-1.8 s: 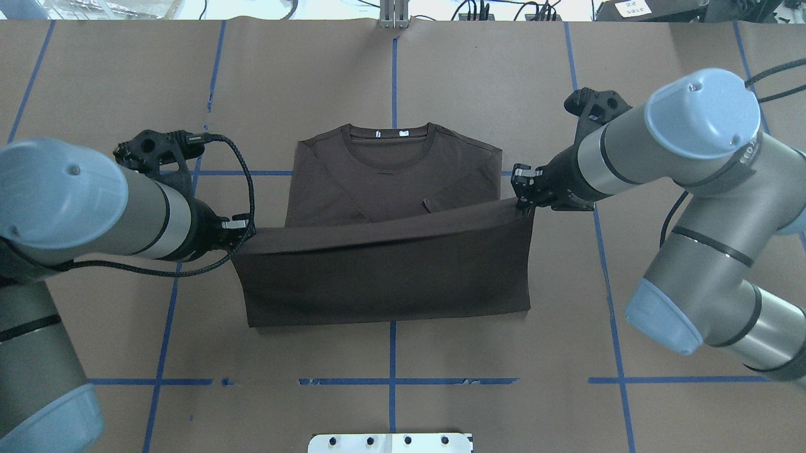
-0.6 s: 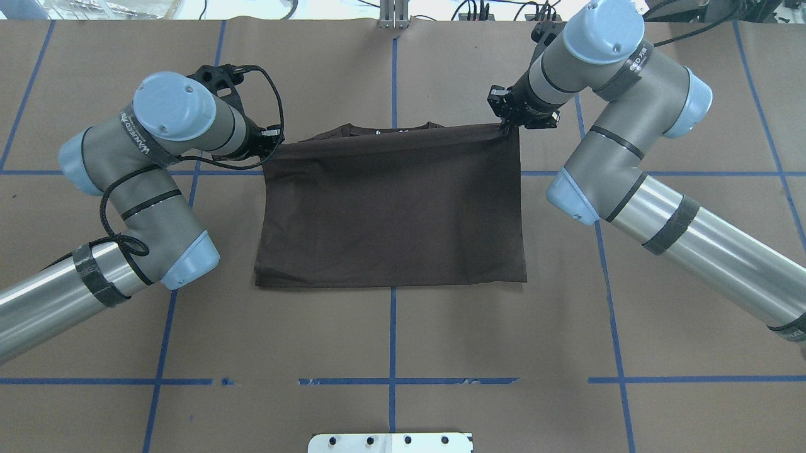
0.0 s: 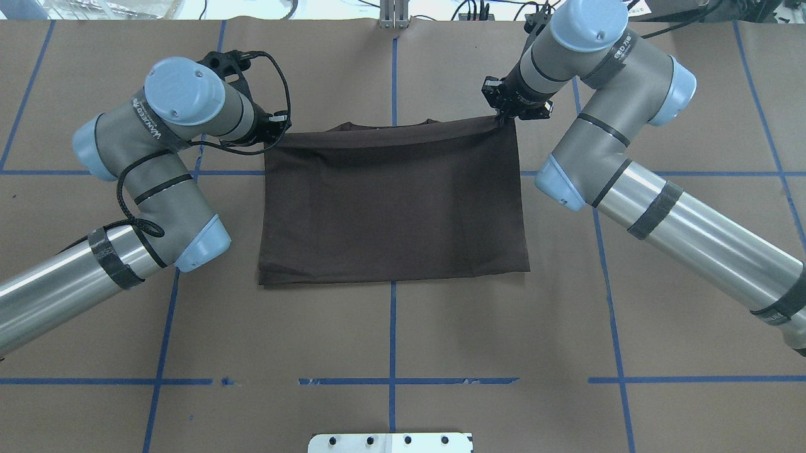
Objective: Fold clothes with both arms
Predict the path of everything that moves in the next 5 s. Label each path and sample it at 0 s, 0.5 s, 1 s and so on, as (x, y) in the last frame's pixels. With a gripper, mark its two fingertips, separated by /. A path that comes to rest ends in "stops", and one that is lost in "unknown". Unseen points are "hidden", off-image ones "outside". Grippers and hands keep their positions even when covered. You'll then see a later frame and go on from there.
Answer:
dark brown T-shirt: (394, 204) (393, 205) (393, 205) (393, 205) (393, 205) (393, 205) (400, 213) (416, 236) (456, 321) (469, 349) (469, 349)
robot's left gripper: (271, 138)/(273, 137) (275, 133)/(288, 130) (266, 132)/(307, 120) (270, 130)/(314, 116) (272, 130)/(316, 116) (273, 129)/(318, 115) (273, 129)/(318, 115) (274, 128)/(319, 114) (277, 125)/(322, 112) (285, 133)/(330, 119) (304, 232)/(349, 213)
robot's right gripper: (499, 117)/(501, 117) (493, 115)/(499, 117) (483, 129)/(518, 142) (493, 220)/(539, 232) (489, 260)/(535, 269) (499, 258)/(534, 266) (516, 265)/(517, 265) (535, 320)/(536, 320) outside outside (485, 315)/(537, 338)

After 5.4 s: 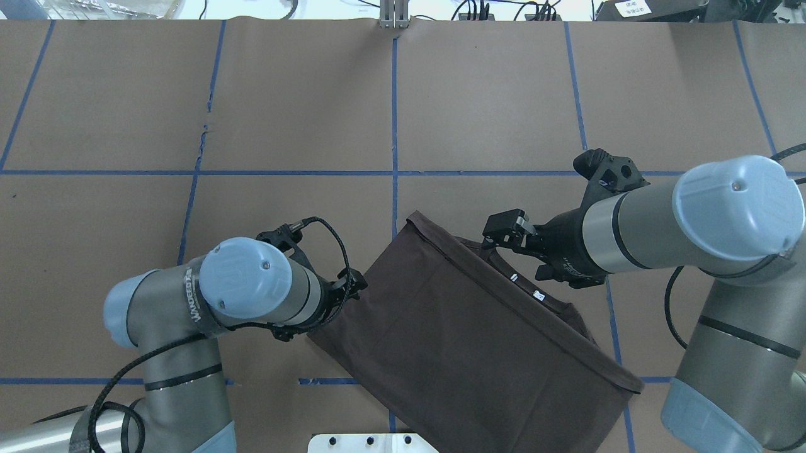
dark brown T-shirt: (469, 349) (469, 349) (469, 349) (469, 349) (469, 349) (469, 349) (464, 341) (458, 330) (451, 320) (428, 281) (404, 241)
robot's left gripper: (311, 323)/(354, 294) (304, 338)/(343, 310) (298, 334)/(337, 307) (302, 348)/(337, 325) (306, 357)/(338, 336) (318, 352)/(332, 343) (324, 351)/(332, 346) (327, 335)/(327, 335) (317, 255)/(317, 254) (323, 171)/(323, 171) (336, 122)/(337, 122)
robot's right gripper: (485, 244)/(534, 272) (471, 229)/(520, 258) (469, 228)/(517, 257) (469, 228)/(517, 256) (469, 226)/(518, 254) (471, 223)/(519, 252) (473, 222)/(521, 250) (476, 217)/(523, 246) (478, 213)/(525, 242) (484, 207)/(531, 236) (489, 201)/(535, 230)

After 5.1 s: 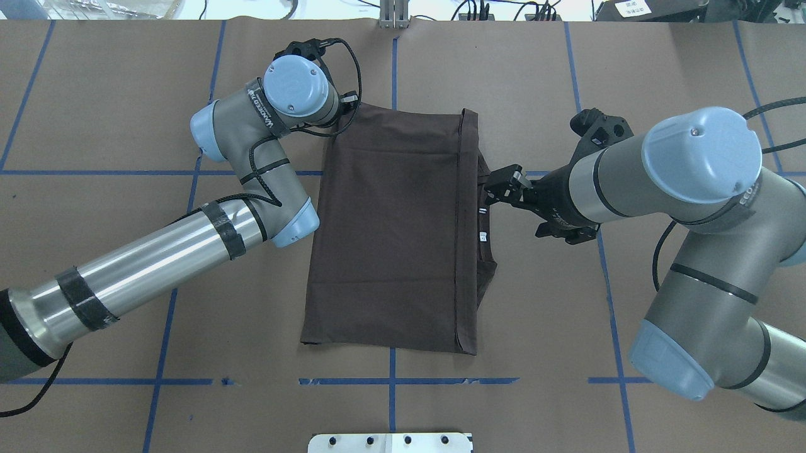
robot's left gripper: (334, 116)/(335, 116) (324, 112)/(325, 112) (303, 99)/(325, 92) (292, 104)/(336, 89) (283, 109)/(330, 94) (283, 112)/(331, 97) (285, 114)/(332, 100) (288, 119)/(335, 104) (288, 120)/(335, 105) stops
robot's right gripper: (489, 201)/(536, 229) (490, 201)/(536, 229) (485, 209)/(532, 233) (472, 247)/(525, 255) (438, 285)/(489, 285) (438, 308)/(486, 308) (446, 325)/(494, 324) (453, 327)/(501, 326) (457, 326)/(505, 324) (458, 323)/(506, 322) (468, 317)/(517, 316)

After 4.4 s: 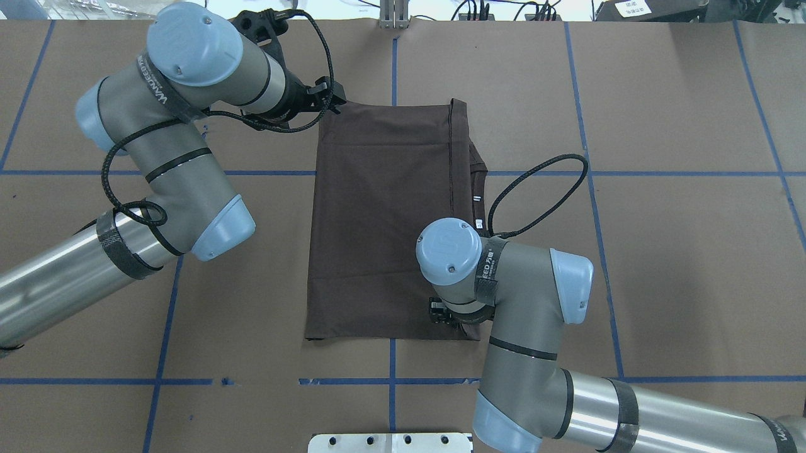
dark brown T-shirt: (395, 221) (399, 221) (403, 220) (405, 220) stops
robot's left gripper: (289, 123)/(336, 109) (290, 124)/(337, 110) (296, 133)/(342, 120) (297, 135)/(343, 122) (297, 136)/(344, 122) (298, 136)/(344, 123) (311, 190)/(354, 170) (322, 284)/(362, 253) (312, 331)/(352, 299) (310, 337)/(350, 305) (310, 350)/(350, 320)
robot's right gripper: (458, 323)/(506, 322) (467, 319)/(515, 317) (486, 310)/(535, 308) (496, 307)/(546, 304) (510, 300)/(559, 296) (505, 270)/(555, 266) (479, 235)/(532, 235) (473, 229)/(527, 231) (472, 226)/(526, 228) stops

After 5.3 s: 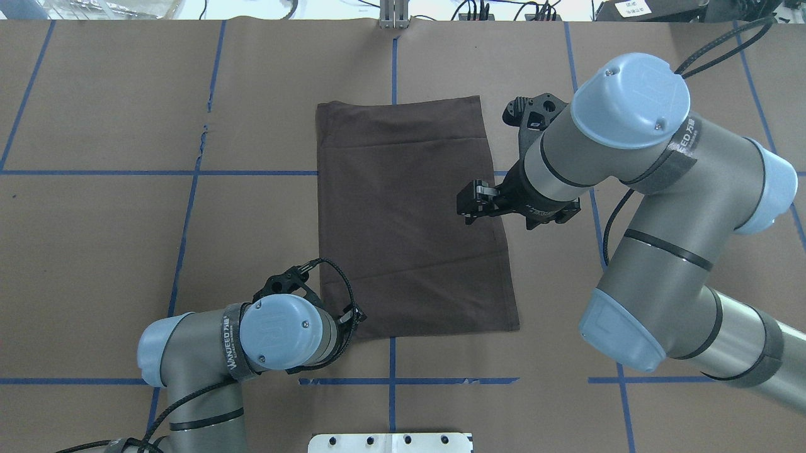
robot's left gripper: (315, 353)/(353, 323) (325, 345)/(347, 327) (337, 334)/(337, 333) (333, 326)/(334, 326) stops
robot's right gripper: (469, 220)/(525, 224) (471, 218)/(526, 222) (471, 218)/(527, 223) (472, 221)/(527, 228) (461, 239)/(514, 258) (447, 278)/(492, 310) (456, 301)/(499, 332) (463, 287)/(508, 313) (462, 291)/(506, 315) (458, 294)/(501, 317) (466, 296)/(509, 319)

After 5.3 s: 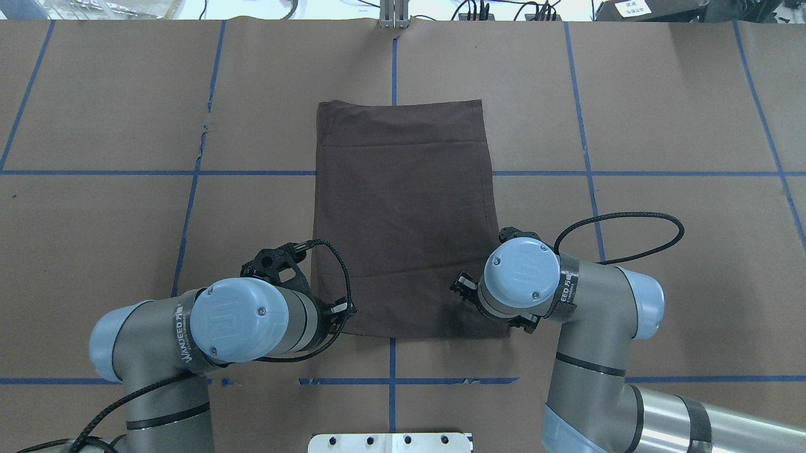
dark brown T-shirt: (407, 221) (407, 221) (407, 221) (407, 221) (408, 227) (410, 229) (409, 231) (398, 264) (394, 271) (394, 264) (395, 247)
robot's left gripper: (331, 323)/(332, 322) (331, 323)/(332, 322) (331, 322)/(332, 321) (330, 321)/(331, 320) (330, 320)/(331, 320) (330, 320)/(331, 320) (330, 323)/(331, 322) (329, 365)/(330, 364) (319, 410)/(320, 410) (312, 305)/(313, 304) (310, 244)/(311, 244)
robot's right gripper: (468, 297)/(511, 320) (472, 300)/(514, 323) (473, 301)/(513, 323) (475, 303)/(509, 322) (475, 310)/(496, 321) (479, 315)/(480, 316) (467, 311)/(468, 311) (458, 327)/(459, 328) (457, 358)/(459, 358) (456, 282)/(457, 283) (450, 220)/(451, 220)

